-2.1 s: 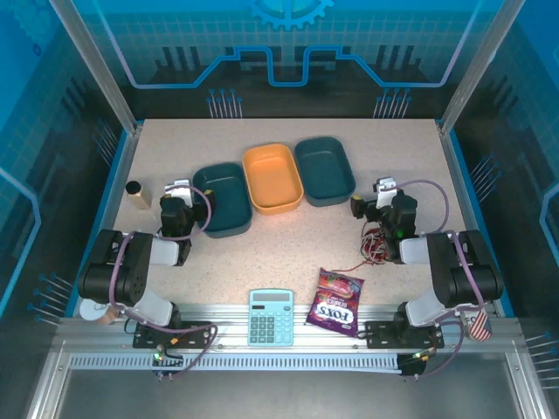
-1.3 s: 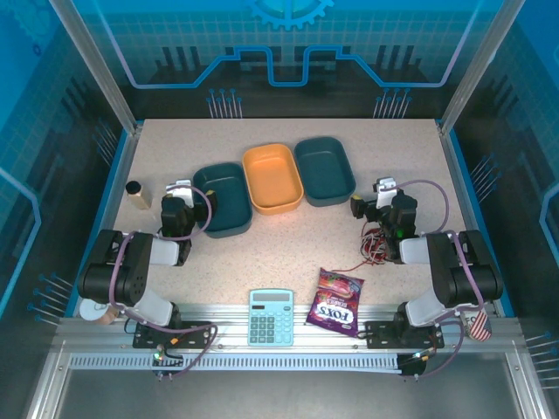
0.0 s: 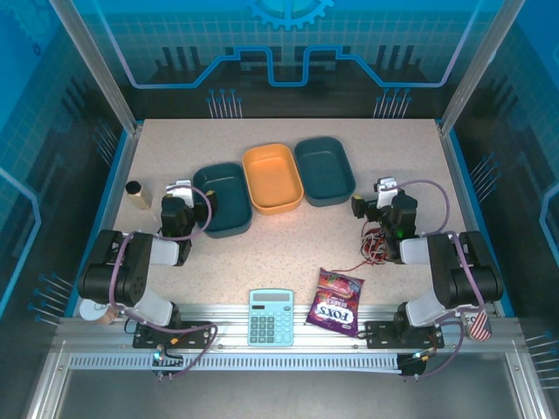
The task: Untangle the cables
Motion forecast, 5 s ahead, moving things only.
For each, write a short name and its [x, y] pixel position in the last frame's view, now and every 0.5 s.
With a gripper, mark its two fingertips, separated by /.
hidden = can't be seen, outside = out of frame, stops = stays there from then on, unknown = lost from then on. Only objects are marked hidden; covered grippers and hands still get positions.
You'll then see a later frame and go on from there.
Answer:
tangled red, white and black cables: [377, 245] [377, 245] [377, 245] [377, 245] [368, 237] [346, 232] [321, 231] [323, 237] stops
black cable: [377, 244] [377, 244] [377, 244] hidden [357, 230] [339, 231] [312, 233] [315, 240] [316, 244] [316, 244] [318, 233]
black cable: [379, 244] [379, 244] [379, 244] hidden [363, 231] [348, 231] [323, 230] [326, 236] stops
robot's left gripper: [180, 194]/[209, 193] [165, 185]/[196, 180] [180, 202]/[208, 195] [210, 226]/[235, 218] [218, 225]/[243, 217] [226, 217]/[251, 211] [233, 214]/[256, 210] [258, 217]/[276, 219] [291, 236]/[304, 243] [308, 241]/[311, 243] [310, 224]/[311, 224]
robot's right gripper: [358, 195]/[386, 190] [373, 181]/[405, 183] [386, 221]/[416, 234] [369, 258]/[397, 269] [367, 243]/[374, 246] [340, 219]/[341, 219] [319, 223]/[323, 224] [320, 224]/[324, 225] [325, 228]/[330, 228] [326, 234]/[331, 235] [335, 239]/[341, 240]

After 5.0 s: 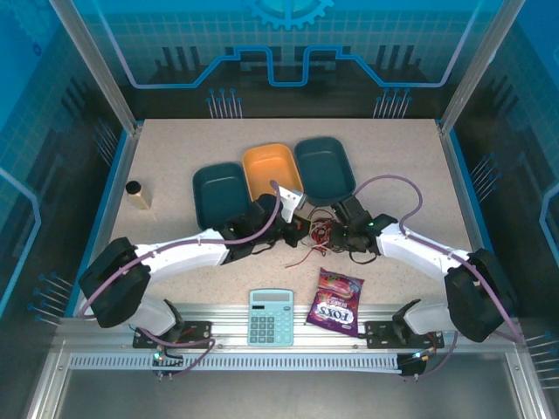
tangled red, white and black cables: [323, 235] [323, 234] [322, 235] [324, 237] [335, 237] [332, 236] [327, 235] [322, 235] [318, 238] [322, 239] [342, 249]
black cable: [318, 233] [316, 227] [314, 227] [310, 225] [298, 219] [286, 215] [273, 211] [268, 210] [276, 211] [273, 216] [267, 213]
black cable: [327, 236] [326, 234] [326, 235] [327, 236] [338, 237] [337, 237] [332, 236] [328, 236] [325, 238] [328, 240] [346, 246]
robot's left gripper: [311, 224]/[311, 224] [309, 215]/[309, 215] [306, 213]/[306, 213] [300, 208]/[301, 208] [264, 193]/[265, 193] [240, 185]/[240, 185] [218, 175]/[218, 175] [225, 179]/[226, 179] [251, 178]/[251, 178] [237, 176]/[238, 177] [219, 172]/[220, 172]
robot's right gripper: [335, 239]/[341, 240] [333, 237]/[346, 240] [317, 230]/[347, 233] [313, 235]/[343, 236] [327, 233]/[355, 238] [334, 230]/[360, 237] [335, 231]/[360, 238] [333, 224]/[360, 229] [302, 219]/[334, 216] [308, 229]/[338, 226] [335, 229]/[364, 231]

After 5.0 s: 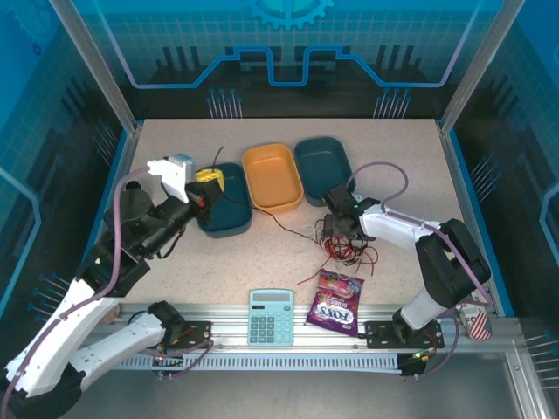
black cable: [267, 213] [190, 206] [190, 184] [203, 178] [209, 179] [215, 186] [220, 195] [221, 197] [222, 202] stops
robot's left gripper: [220, 173]/[220, 173] [167, 163]/[167, 163] [146, 150]/[147, 150] [185, 117]/[185, 117] [183, 109]/[184, 109] [189, 130]/[189, 130] [215, 160]/[215, 160] [225, 177]/[225, 177] [224, 186]/[230, 184] [212, 181]/[230, 176] [200, 184]/[229, 175]
robot's right gripper: [335, 229]/[364, 231] [338, 231]/[368, 234] [335, 223]/[365, 226] [340, 210]/[372, 213] [343, 210]/[376, 211] [346, 209]/[380, 209] [349, 210]/[382, 212] [349, 212]/[382, 215] [347, 214]/[379, 217] [345, 218]/[373, 220] [340, 221]/[361, 221]

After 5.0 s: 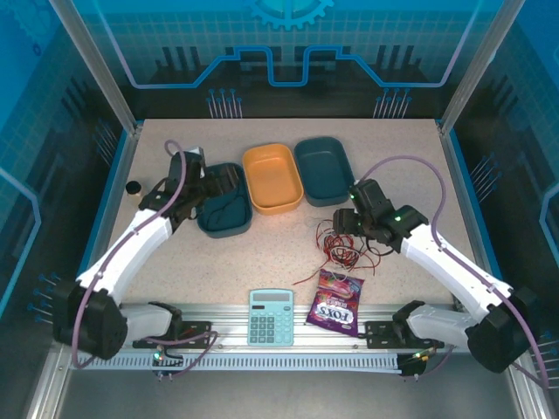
tangled red, white and black cables: [341, 249] [341, 249] [341, 249] [341, 248] [339, 245] [334, 243] [330, 242] [325, 243] [321, 244] [318, 244] [313, 240]
black cable: [347, 248] [347, 248] [347, 248] [346, 247] [344, 237] [339, 231] [331, 228] [324, 225] [319, 223] [314, 222] [310, 217]
robot's left gripper: [200, 184]/[229, 175] [200, 201]/[227, 191] [203, 199]/[228, 189] [203, 200]/[228, 189] [204, 200]/[229, 190] [217, 193]/[240, 188] [256, 192]/[274, 190] [291, 190]/[302, 183] [302, 180]/[303, 180] [304, 175]/[305, 174] [308, 167]/[309, 167]
robot's right gripper: [340, 221]/[361, 221] [364, 237]/[377, 239] [362, 243]/[371, 246] [358, 244]/[359, 244] [355, 225]/[356, 225] [341, 203]/[342, 202] [330, 193]/[330, 193] [308, 200]/[309, 199] [304, 205]/[307, 203] [312, 217]/[327, 208] [313, 228]/[330, 220]

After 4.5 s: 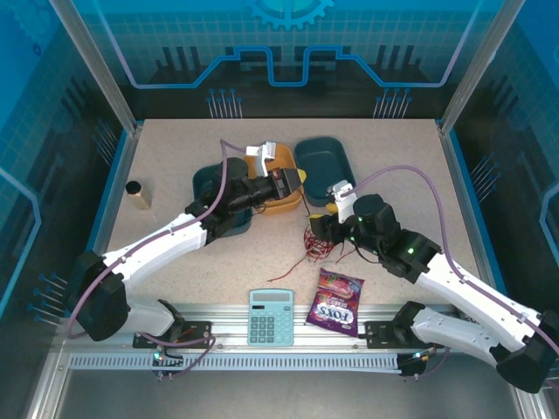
tangled red, white and black cables: [318, 244] [313, 240] [310, 237] [308, 236] [303, 239] [299, 241] [298, 242] [300, 242] stops
black cable: [314, 222] [310, 217] [307, 213] [304, 209] [298, 206] [296, 202] [296, 197] [291, 187] [252, 158] [237, 170] [221, 146]
robot's left gripper: [304, 175]/[305, 175] [308, 168]/[309, 168] [305, 163]/[305, 163] [285, 146]/[285, 147] [282, 136]/[283, 137] [295, 125]/[296, 126] [294, 116]/[295, 116] [273, 106]/[273, 107] [226, 75]/[227, 75] [204, 65]/[204, 66] [194, 54]/[195, 54]
robot's right gripper: [312, 217]/[327, 208] [313, 228]/[330, 220] [317, 234]/[334, 229] [334, 233]/[352, 233] [335, 233]/[352, 232] [311, 228]/[332, 217] [297, 222]/[320, 209] [307, 223]/[330, 215] [323, 234]/[346, 229] [320, 228]/[350, 222] [333, 218]/[365, 214]

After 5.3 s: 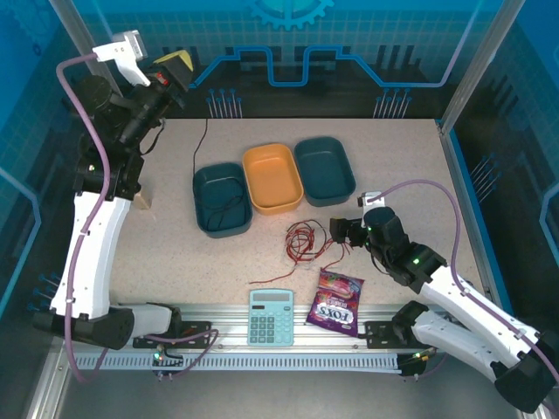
black cable: [202, 144] [217, 159] [213, 174] [216, 181] [222, 181] [226, 189] [226, 196] [225, 201] stops
robot's left gripper: [185, 54]/[185, 54] [194, 86]/[195, 85] [185, 104]/[186, 104] [197, 116]/[198, 116] [227, 114]/[228, 114] [239, 145]/[240, 145] [237, 169]/[237, 169] [229, 181]/[230, 181] [225, 185]/[227, 185] [209, 182]/[225, 184] [197, 179]/[222, 180]
robot's right gripper: [337, 219]/[369, 215] [337, 219]/[369, 215] [337, 219]/[369, 216] [336, 220]/[368, 218] [338, 221]/[370, 219] [340, 218]/[372, 217] [339, 218]/[371, 217] [338, 219]/[370, 218] [334, 220]/[366, 219] [328, 221]/[359, 219] [326, 220]/[357, 219]

